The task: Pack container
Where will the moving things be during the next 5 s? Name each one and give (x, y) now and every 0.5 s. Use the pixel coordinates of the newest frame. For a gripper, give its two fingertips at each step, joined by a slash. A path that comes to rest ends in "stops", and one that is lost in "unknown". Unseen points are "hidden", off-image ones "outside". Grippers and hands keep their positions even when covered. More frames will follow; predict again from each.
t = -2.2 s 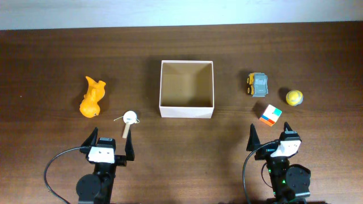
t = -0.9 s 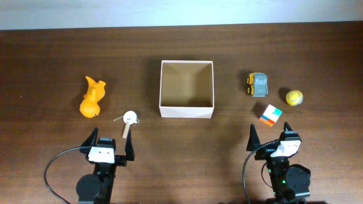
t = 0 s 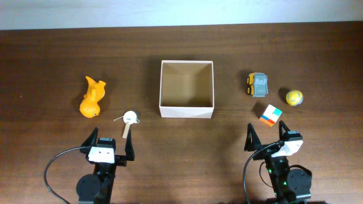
grey and yellow toy truck: (258, 84) (258, 84) (258, 84) (258, 84) (258, 84) (258, 84) (258, 84) (255, 84) (255, 84) (250, 76) (242, 65)
robot's right gripper: (250, 124)/(277, 122) (250, 126)/(277, 123) (258, 103)/(291, 101) (240, 63)/(269, 61) (250, 70)/(278, 71) (248, 82)/(273, 83) (242, 88)/(264, 88) (246, 85)/(260, 85) (248, 84)/(258, 84) (249, 83)/(260, 82) (244, 64)/(254, 64)

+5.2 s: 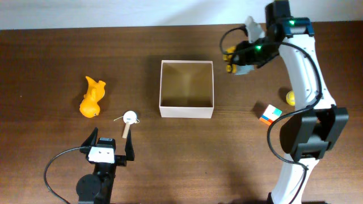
grey and yellow toy truck: (239, 61) (187, 65) (171, 74) (172, 77) (172, 80) (171, 82) (170, 85) stops
robot's right gripper: (229, 61)/(239, 60) (176, 69)/(185, 65) (162, 77)/(175, 74) (165, 76)/(177, 75) (168, 77)/(180, 77) (166, 78)/(178, 79) (160, 80)/(178, 80) (164, 82)/(177, 80) (171, 82)/(171, 82) (168, 93)/(168, 93) (166, 87)/(167, 87)

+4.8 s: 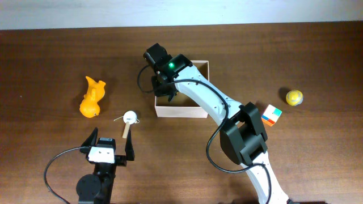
robot's right gripper: (166, 89)/(166, 89) (166, 84)/(166, 84) (172, 83)/(172, 83) (184, 79)/(185, 79) (176, 81)/(176, 81) (173, 80)/(173, 80) (179, 76)/(185, 76) (182, 59)/(210, 55) (261, 48)/(291, 55) (289, 90)/(315, 102) (282, 93)/(308, 103)

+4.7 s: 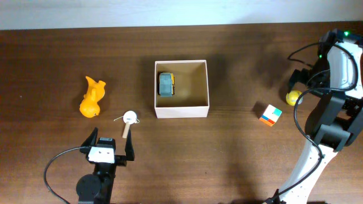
multicoloured puzzle cube: (271, 115) (271, 115) (271, 115) (271, 115) (267, 114) (264, 113) (264, 113) (264, 113) (264, 113) (261, 113) (261, 112)
robot's right gripper: (289, 93)/(315, 105) (267, 93)/(294, 100) (258, 95)/(284, 103) (255, 110)/(280, 119) (258, 110)/(275, 116) (250, 102)/(268, 108) (256, 99)/(279, 101) (248, 113)/(271, 112) (249, 120)/(269, 120) (252, 115)/(264, 115) (252, 112)/(263, 112)

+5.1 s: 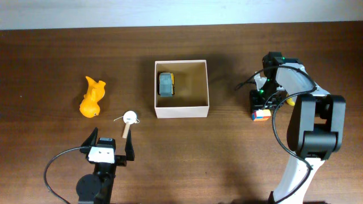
multicoloured puzzle cube: (261, 112) (257, 92) (225, 80) (189, 72) (192, 75) (196, 73) (193, 79) stops
robot's right gripper: (252, 112)/(263, 112) (249, 96)/(260, 96) (214, 63)/(223, 63) (176, 71)/(187, 67) (185, 74)/(196, 70) (191, 71)/(203, 69) (190, 72)/(204, 71) (188, 74)/(202, 72) (181, 77)/(181, 77) (177, 80)/(177, 80) (183, 81)/(183, 81)

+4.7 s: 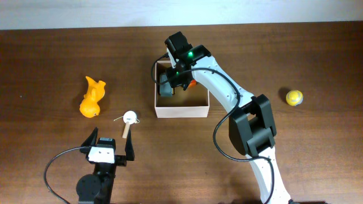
multicoloured puzzle cube: (189, 79) (193, 79) (197, 79) (199, 78) stops
robot's right gripper: (177, 80)/(177, 80) (186, 79)/(186, 79) (185, 74)/(185, 74) (188, 73)/(188, 73) (184, 76)/(190, 73) (181, 63)/(203, 57) (245, 48)/(267, 56) (285, 88)/(306, 96) (292, 89)/(313, 97) (283, 97)/(304, 104) (288, 99)/(297, 102)

